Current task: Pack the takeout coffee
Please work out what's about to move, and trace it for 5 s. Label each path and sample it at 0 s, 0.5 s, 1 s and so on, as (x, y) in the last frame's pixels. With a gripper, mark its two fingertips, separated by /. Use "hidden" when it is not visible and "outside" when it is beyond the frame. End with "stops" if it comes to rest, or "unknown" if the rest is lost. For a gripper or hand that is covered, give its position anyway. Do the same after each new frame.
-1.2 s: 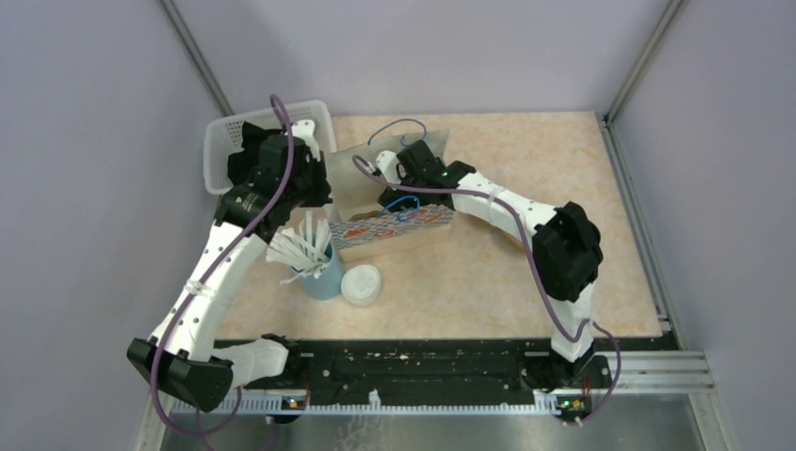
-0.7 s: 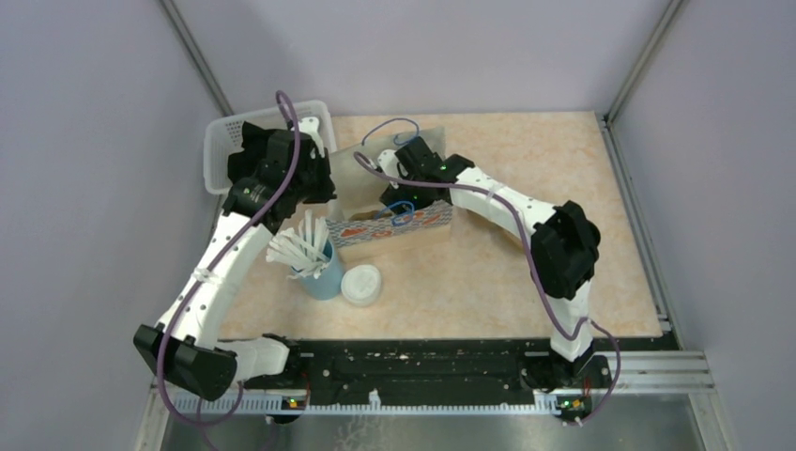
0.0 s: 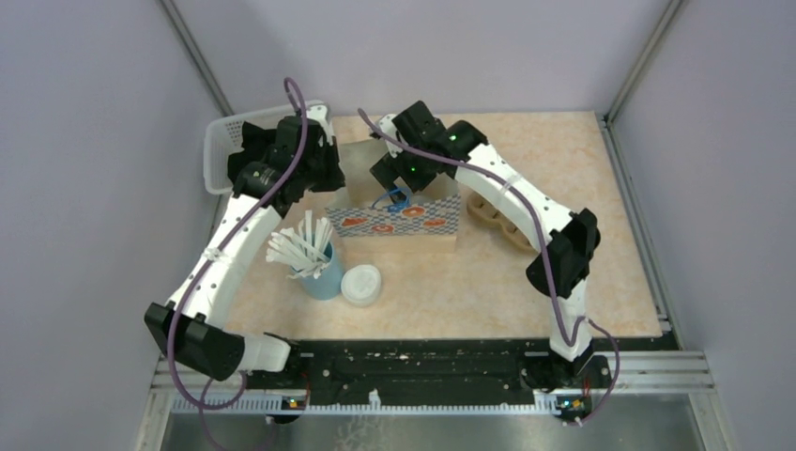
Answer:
white wrapped straw: (302, 247) (302, 247) (302, 247) (302, 247) (302, 247) (302, 245) (299, 216) (310, 120) (384, 127) (403, 151) hidden
robot's left gripper: (343, 177)/(343, 177) (347, 160)/(351, 160) (291, 187)/(322, 182) (285, 250)/(305, 241) (286, 236)/(310, 225) (298, 229)/(299, 228) (277, 191)/(277, 191) (273, 90)/(273, 90) (362, 110)/(362, 110) (364, 134)/(383, 120) (316, 116)/(348, 107)
robot's right gripper: (394, 201)/(420, 175) (418, 128)/(461, 112) (465, 154)/(509, 138) (475, 162)/(518, 146) (488, 165)/(532, 149) (489, 165)/(532, 150) (481, 163)/(524, 150) (488, 157)/(531, 150) (535, 153)/(574, 156) (554, 157)/(589, 164) (606, 156)/(640, 165)

